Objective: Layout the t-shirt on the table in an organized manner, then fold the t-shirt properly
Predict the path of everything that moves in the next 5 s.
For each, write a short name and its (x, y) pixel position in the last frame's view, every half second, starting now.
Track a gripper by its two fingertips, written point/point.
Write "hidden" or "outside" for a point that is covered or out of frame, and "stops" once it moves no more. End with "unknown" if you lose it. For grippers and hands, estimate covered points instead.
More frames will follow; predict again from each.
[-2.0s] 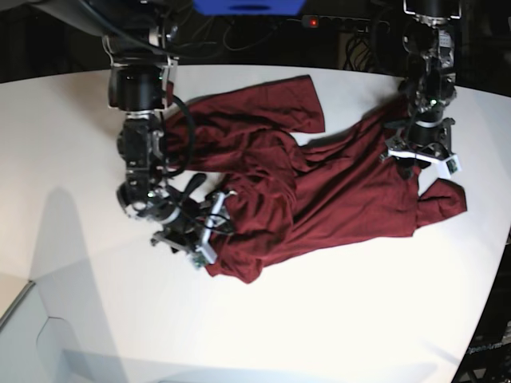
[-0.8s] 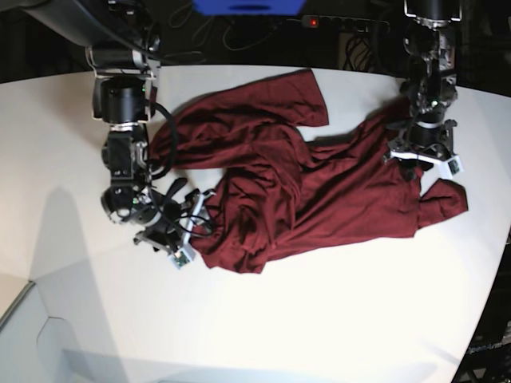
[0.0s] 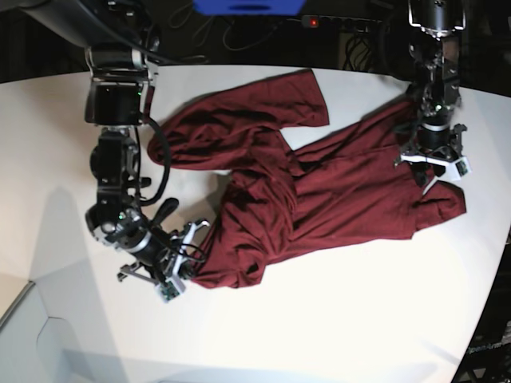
dark red long-sleeved shirt: (299, 180) (284, 187) (275, 191) (271, 191) (270, 191) (270, 191) (263, 190) (252, 186) (242, 183) (234, 180) (228, 177)
robot's left gripper: (430, 166)/(415, 175) (431, 166)/(415, 174) (432, 159)/(417, 167) (422, 144)/(405, 151) (415, 169)/(398, 177) (440, 168)/(424, 177) (442, 169)/(426, 178) (442, 193)/(426, 203) (404, 237)/(385, 244) (386, 237)/(368, 244) (404, 231)/(378, 242)
robot's right gripper: (191, 276)/(190, 277) (121, 298)/(120, 298) (114, 271)/(113, 271) (96, 262)/(74, 260) (164, 244)/(137, 250) (189, 246)/(161, 252) (175, 246)/(173, 247) (126, 231)/(124, 231) (45, 200)/(44, 200) (29, 155)/(28, 155) (39, 162)/(16, 154)

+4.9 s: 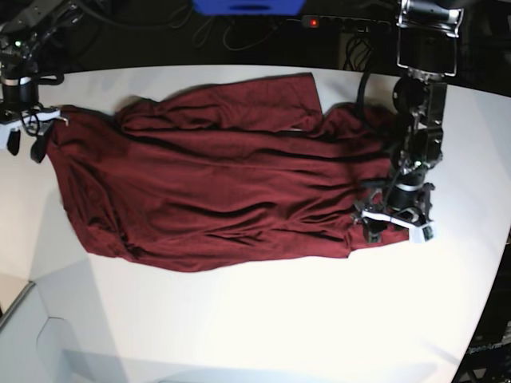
dark red long-sleeved shirt: (228, 177) (228, 177) (228, 177) (226, 178) (225, 184) (225, 185) (225, 187) (225, 187) (232, 197) (252, 209) (258, 212)
robot's left gripper: (391, 231)/(367, 240) (416, 221)/(393, 236) (390, 236)/(379, 241) (385, 310)/(384, 310) (387, 354)/(384, 356) (383, 303)/(355, 321) (354, 258)/(323, 269) (344, 252)/(343, 252) (378, 332)/(377, 332) (430, 323)/(429, 324) (443, 296)/(423, 309)
robot's right gripper: (39, 161)/(19, 154) (41, 164)/(18, 157) (41, 162)/(18, 155) (41, 163)/(18, 156) (40, 160)/(17, 153) (43, 157)/(20, 150) (42, 156)/(19, 149) (43, 152)/(20, 145) (47, 151)/(24, 144) (49, 151)/(26, 144) (54, 151)/(31, 144)

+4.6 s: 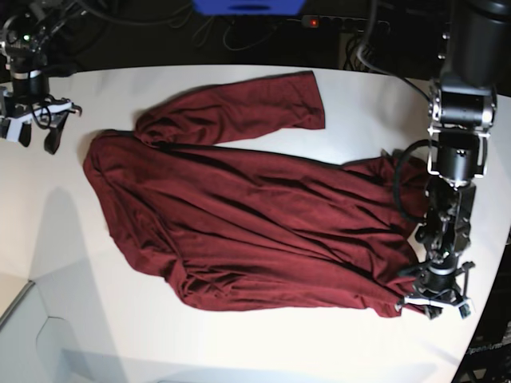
dark red long-sleeved shirt: (257, 211) (258, 212) (259, 212) (259, 212) (259, 212) (259, 212) (259, 211) (265, 211) (269, 205) stops
robot's left gripper: (430, 320)/(429, 321) (448, 305)/(428, 318) (445, 221)/(429, 228) (457, 165)/(442, 175) (438, 177)/(423, 187) (432, 182)/(431, 182) (443, 225)/(442, 225) (490, 218)/(489, 218) (484, 189)/(484, 190) (483, 184)/(483, 184) (481, 179)/(481, 179)
robot's right gripper: (52, 153)/(29, 146) (56, 151)/(32, 145) (74, 161)/(49, 157) (89, 160)/(65, 156) (88, 155)/(64, 151) (89, 155)/(64, 151) (88, 155)/(64, 152) (86, 156)/(62, 153) (113, 167)/(88, 167) (114, 149)/(89, 146) (114, 154)/(89, 152)

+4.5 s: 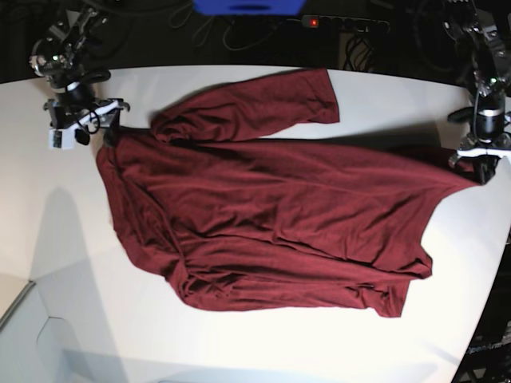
dark red long-sleeved shirt: (270, 204) (270, 206) (271, 208) (272, 211) (274, 218) (278, 226) (271, 251) (267, 287) (257, 241) (268, 215) (271, 213)
robot's left gripper: (483, 184)/(483, 184) (481, 179)/(481, 179) (482, 179)/(481, 179) (506, 189)/(505, 189) (507, 218)/(506, 218) (474, 256)/(473, 256) (471, 322)/(471, 323) outside (490, 258)/(489, 258) (475, 156)/(475, 157) (468, 156)/(468, 157)
robot's right gripper: (114, 149)/(89, 146) (114, 154)/(89, 152) (106, 157)/(104, 157) (86, 178)/(84, 178) (74, 204)/(72, 204) (58, 268)/(56, 268) (60, 320)/(58, 320) (38, 335)/(36, 335) (50, 254)/(48, 254) (71, 209)/(69, 210) (67, 204)/(38, 206)

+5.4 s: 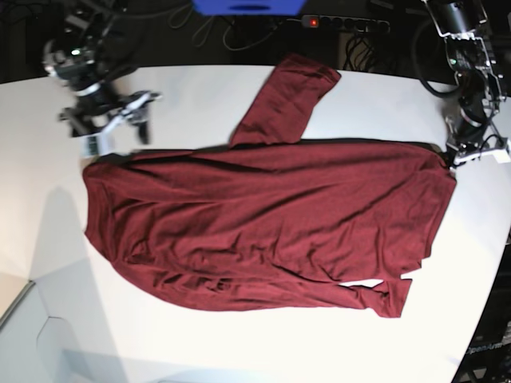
dark red long-sleeved shirt: (267, 213) (267, 213) (267, 213) (266, 214) (263, 217) (259, 219) (258, 217) (261, 215) (264, 210) stops
robot's left gripper: (456, 167)/(456, 167) (455, 171)/(454, 172) (454, 169)/(453, 170) (456, 169)/(456, 170) (467, 169)/(467, 169) (467, 173)/(467, 174) (468, 179)/(468, 180) (470, 192)/(470, 193) (476, 220)/(476, 221) (466, 201)/(465, 202) (465, 194)/(464, 195)
robot's right gripper: (148, 146)/(115, 151) (238, 122)/(209, 134) (278, 120)/(252, 134) (246, 122)/(245, 123) (130, 146)/(129, 146) (6, 169)/(5, 169) outside (143, 170)/(142, 171) (317, 125)/(315, 126) (370, 135)/(369, 137) (398, 153)/(398, 154)

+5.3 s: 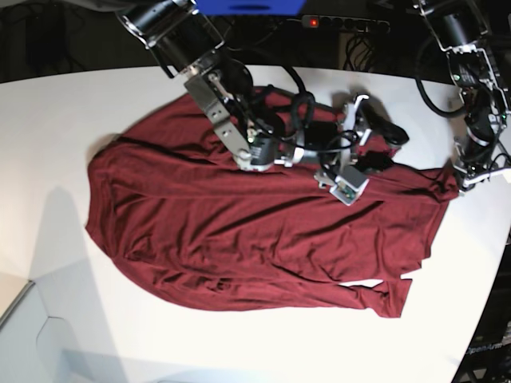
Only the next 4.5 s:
dark red long-sleeved shirt: (267, 207) (267, 206) (267, 206) (267, 206) (267, 206) (267, 206) (267, 206) (269, 206) (274, 209) (278, 211)
robot's left gripper: (465, 193)/(465, 193) (470, 207)/(469, 210) (467, 171)/(466, 175) (408, 158)/(400, 171) (399, 142)/(382, 159) (396, 125)/(377, 144) (386, 124)/(377, 134) (430, 134)/(430, 134) (487, 189)/(487, 189) (467, 161)/(464, 168)
robot's right gripper: (406, 142)/(394, 162) (314, 171)/(291, 193) (152, 188)/(130, 190) stops

